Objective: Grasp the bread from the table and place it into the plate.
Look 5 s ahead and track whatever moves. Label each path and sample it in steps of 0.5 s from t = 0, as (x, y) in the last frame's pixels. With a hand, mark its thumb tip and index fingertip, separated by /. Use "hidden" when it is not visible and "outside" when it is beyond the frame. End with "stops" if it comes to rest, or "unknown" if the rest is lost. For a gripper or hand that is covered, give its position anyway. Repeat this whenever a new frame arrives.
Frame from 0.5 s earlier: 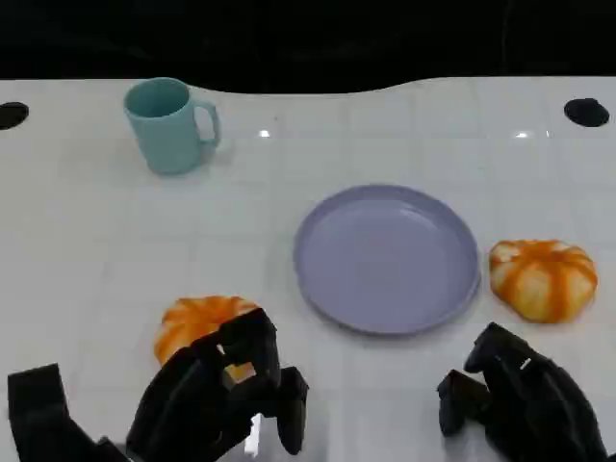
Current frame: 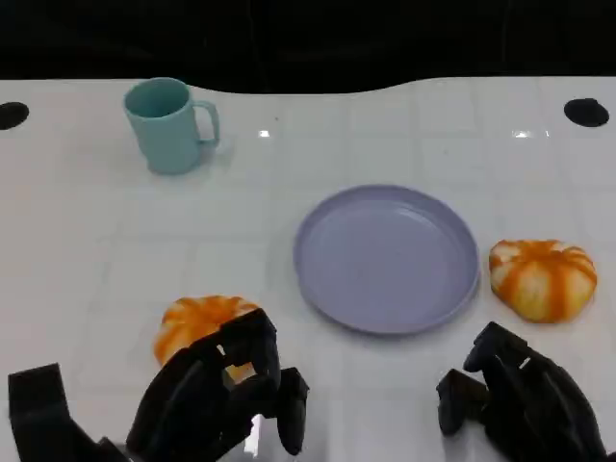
orange striped bread bun: (212, 344) (212, 344) (212, 344) (212, 344) (220, 333) (227, 326) (250, 293) (307, 224) (385, 211) (374, 245) (368, 273)
left robot hand: (292, 450)/(272, 384) (261, 432)/(267, 346) (231, 414)/(261, 307) (201, 396)/(256, 269) (207, 381)/(248, 282) (215, 367)/(242, 292) (240, 330)/(255, 261) (297, 264)/(309, 191) (367, 250)/(392, 179) (355, 275)/(393, 199) (354, 286)/(388, 187)

